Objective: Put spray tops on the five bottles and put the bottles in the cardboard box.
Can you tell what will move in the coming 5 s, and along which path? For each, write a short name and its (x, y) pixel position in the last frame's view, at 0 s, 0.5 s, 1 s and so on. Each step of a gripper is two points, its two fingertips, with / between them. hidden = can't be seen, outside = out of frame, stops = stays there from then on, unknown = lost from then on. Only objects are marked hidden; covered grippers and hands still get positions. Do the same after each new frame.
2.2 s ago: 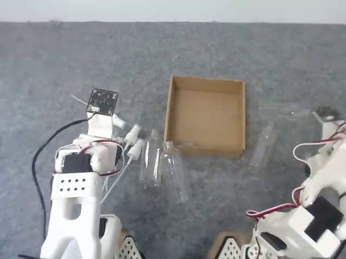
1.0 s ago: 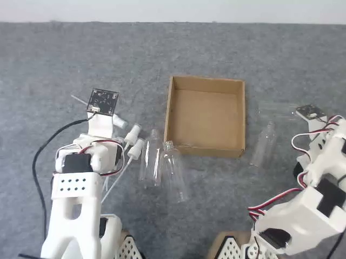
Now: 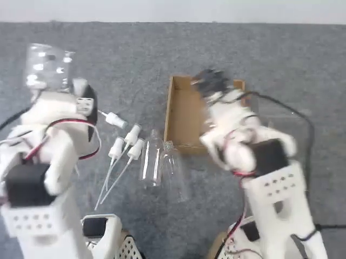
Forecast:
white spray top: (81, 94) (94, 75) (105, 65) (109, 67) (108, 67) (113, 77) (120, 89) (124, 104) (123, 115) (128, 105) (136, 89)
clear plastic bottle: hidden hidden (150, 154) (147, 155) (147, 153) (146, 150) (145, 148) (144, 147) (144, 147) (146, 136) (148, 122)
left gripper: (75, 84)/(88, 84) (84, 59)/(102, 58) (94, 46)/(112, 45) (98, 50)/(115, 48) (96, 51)/(114, 49) (102, 62)/(119, 60) (110, 75)/(126, 73) (115, 90)/(130, 90) (109, 95)/(133, 98) (118, 106)/(145, 118) (131, 119)/(159, 141)
right gripper: (204, 127)/(225, 119) (163, 148)/(183, 133) (136, 160)/(155, 143) (133, 161)/(152, 143) (133, 159)/(152, 141) (130, 156)/(148, 135) (127, 152)/(143, 127) (125, 149)/(139, 124) (125, 148)/(140, 123) (128, 135)/(146, 115) (132, 119)/(153, 105)

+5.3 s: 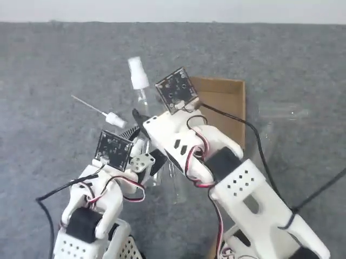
white spray top: (140, 80) (157, 93) (187, 58) (192, 58) (191, 64) (189, 65) (187, 66) (191, 68) stops
clear plastic bottle: (149, 114) (157, 127) (184, 86) (189, 83) (188, 88) (188, 89) (187, 89) (189, 90) hidden hidden hidden
left gripper: (139, 126)/(167, 155) (142, 126)/(169, 156) (121, 120)/(130, 126) (115, 118)/(119, 119) stops
right gripper: (134, 109)/(158, 99) (143, 116)/(170, 107) (171, 76)/(199, 70) (177, 73)/(202, 69) (178, 78)/(201, 74) (176, 80)/(199, 75) (174, 81)/(197, 76) (173, 82)/(202, 75) (172, 77)/(207, 71) (175, 66)/(212, 59) (189, 59)/(228, 53)

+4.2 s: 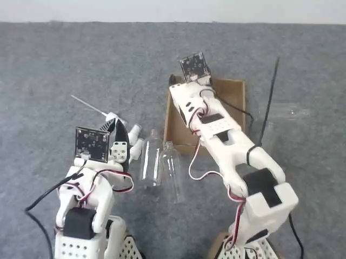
clear plastic bottle: (282, 112) (282, 112) (282, 112) (282, 112) (282, 112) (282, 112) (284, 109) (289, 101) hidden hidden hidden
white spray top: hidden hidden hidden hidden hidden hidden hidden (112, 161) (112, 161) (109, 161) (105, 161)
clear plastic bottle: (264, 146) (264, 146) (264, 146) (264, 146) (264, 146) (264, 146) (265, 152) (266, 155) stops
left gripper: (115, 118)/(118, 119) (114, 118)/(118, 119) (114, 118)/(118, 119) (114, 118)/(118, 119) (114, 119)/(118, 119) (115, 119)/(119, 119) (115, 119)/(119, 119) (108, 117)/(112, 117) (97, 116)/(106, 116) (97, 124)/(110, 126) (102, 138)/(119, 142)
right gripper: (172, 74)/(208, 68) (176, 60)/(215, 54) (211, 67)/(250, 64) (267, 89)/(304, 91) (280, 99)/(303, 91) (278, 116)/(291, 97) (278, 113)/(291, 98) (281, 97)/(298, 92) (311, 114)/(328, 116) (328, 138)/(344, 142) (324, 151)/(342, 156)

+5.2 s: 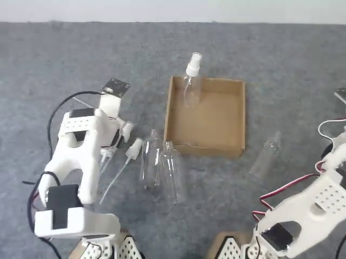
clear plastic bottle: hidden hidden hidden hidden hidden (322, 162) (313, 166) (310, 164) (312, 158) (298, 160) (251, 158)
white spray top: (103, 161) (100, 160) (100, 160) (99, 161) hidden (79, 164) hidden hidden hidden hidden hidden
clear plastic bottle: (266, 155) (266, 155) (266, 155) (268, 156) (274, 159) stops
left gripper: (105, 144)/(122, 148) (100, 141)/(116, 145) (98, 139)/(111, 144) (97, 144)/(106, 148) (88, 144)/(97, 147) (87, 150)/(96, 152) (118, 157)/(127, 159) (120, 158)/(129, 160) (120, 158)/(129, 160) (116, 152)/(125, 154) (95, 125)/(108, 124)
right gripper: (322, 156)/(341, 161) (322, 156)/(340, 161) (322, 155)/(340, 160) (324, 153)/(342, 159) (328, 149)/(344, 155) (307, 153)/(326, 159) (296, 163)/(316, 169) (294, 159)/(313, 165) (296, 152)/(316, 158) (283, 157)/(302, 162) (237, 157)/(256, 154)

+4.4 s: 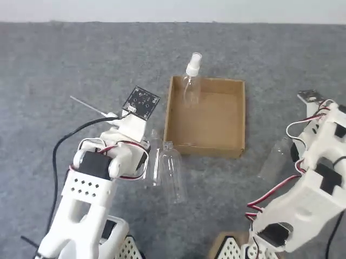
clear plastic bottle: (307, 161) (260, 158) (213, 156) (167, 153) (159, 153) (152, 152) (148, 151) stops
white spray top: hidden hidden hidden (72, 89) (92, 85) (105, 80) (95, 77) (92, 79) (92, 85) (80, 84) (105, 91)
left gripper: (120, 158)/(129, 160) (99, 130)/(112, 130) (79, 103)/(94, 101) (58, 75)/(77, 71) (78, 70)/(96, 66) (92, 65)/(108, 62) (79, 62)/(95, 57) (76, 64)/(92, 59) (77, 72)/(95, 67) (61, 73)/(79, 67) (91, 79)/(109, 74)
right gripper: (292, 158)/(311, 163) (246, 157)/(265, 155) (200, 156)/(219, 147) (154, 156)/(172, 139) (145, 156)/(164, 140) (138, 157)/(156, 140) (134, 157)/(151, 138) (131, 157)/(148, 137) stops

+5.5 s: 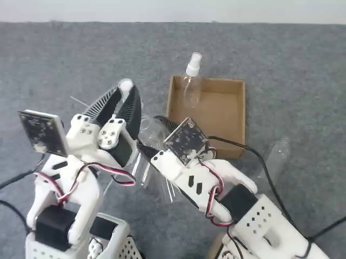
clear plastic bottle: (159, 140) (163, 139) (164, 140) (164, 141) (169, 134) (168, 108) (157, 106) (159, 113) (194, 94) (224, 79) (224, 85)
white spray top: (133, 101) (142, 104) (147, 108) (148, 110) (157, 103) (157, 76) (146, 75) (154, 88) (196, 73) (228, 60) (228, 67)
left gripper: (118, 86)/(135, 85) (121, 85)/(138, 85) (112, 81)/(130, 81) (111, 81)/(127, 80) (103, 85)/(121, 85) (117, 107)/(144, 111) (135, 120)/(167, 139) (138, 120)/(170, 144) (133, 120)/(154, 131) (125, 117)/(133, 118) (120, 113)/(124, 114)
right gripper: (137, 140)/(155, 117) (139, 134)/(159, 114) (142, 132)/(162, 113) (143, 132)/(163, 114) (148, 124)/(171, 107) (149, 100)/(175, 88) (139, 101)/(164, 90) (142, 109)/(167, 98) (179, 86)/(205, 79) (212, 67)/(238, 64) (214, 73)/(237, 71)

